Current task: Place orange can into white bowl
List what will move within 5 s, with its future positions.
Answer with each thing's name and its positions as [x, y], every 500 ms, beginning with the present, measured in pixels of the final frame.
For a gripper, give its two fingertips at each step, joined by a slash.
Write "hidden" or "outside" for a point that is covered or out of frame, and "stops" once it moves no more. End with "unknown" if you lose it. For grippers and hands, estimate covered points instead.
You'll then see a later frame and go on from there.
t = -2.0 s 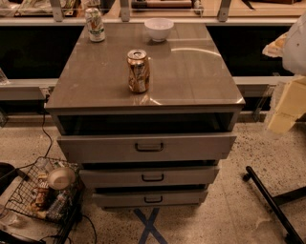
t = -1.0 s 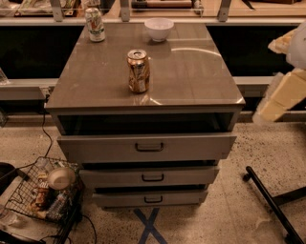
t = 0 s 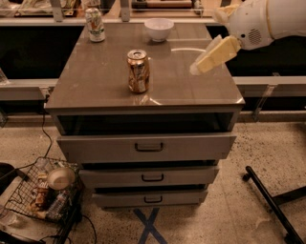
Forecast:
orange can: [139, 71] [139, 71] [139, 71] [139, 71] [139, 71] [139, 71] [138, 71] [137, 71] [136, 70] [134, 67] [133, 56]
robot gripper: [193, 71]/[214, 14] [178, 76]/[198, 23] [163, 81]/[183, 32] [151, 84]/[170, 39] [143, 83]/[161, 42] [135, 82]/[152, 45] [128, 78]/[141, 50] [126, 73]/[137, 51] [123, 68]/[132, 53] [121, 65]/[130, 50] [120, 54]/[129, 39]

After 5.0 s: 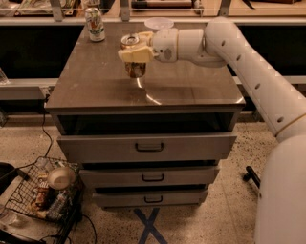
orange can: [133, 56] [138, 35] [146, 17] [161, 4] [167, 4] [161, 13] [159, 22] [164, 14] [169, 9] [170, 10] [166, 11]
robot gripper: [120, 54]/[129, 39] [123, 33]/[133, 18] [131, 14]/[141, 0] [147, 2]/[157, 0] [152, 1]/[165, 0] [145, 7]/[161, 1] [143, 15]/[161, 5] [150, 5]/[168, 1] [155, 1]/[173, 0] [158, 1]/[175, 0] [154, 2]/[172, 0]

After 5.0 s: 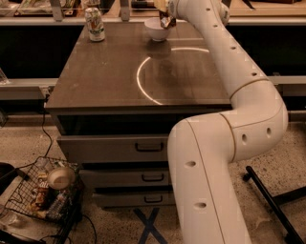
orange can: [166, 11] [163, 11] [161, 10] [161, 10] [162, 11] [162, 11] [161, 9] [160, 2] [159, 3] [158, 4] [159, 6]
robot gripper: [154, 2]/[172, 0] [152, 3]/[169, 0] [149, 2]/[167, 0] [149, 2]/[167, 0] [150, 3]/[168, 0] [150, 3]/[168, 0] [149, 1]/[167, 0] stops

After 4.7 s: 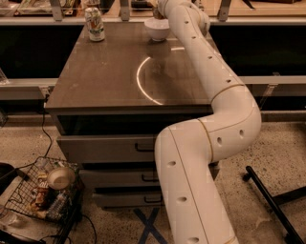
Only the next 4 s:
orange can: [158, 5] [159, 7] [157, 9] [156, 11] [156, 13] [156, 15] [157, 16] [157, 17] [158, 18]
robot gripper: [147, 0]/[165, 0] [147, 1]/[165, 0] [146, 2]/[164, 0] [145, 4]/[163, 0] [144, 5]/[163, 2] [145, 6]/[163, 3] [145, 7]/[164, 4] [142, 8]/[167, 4] [132, 12]/[177, 2]

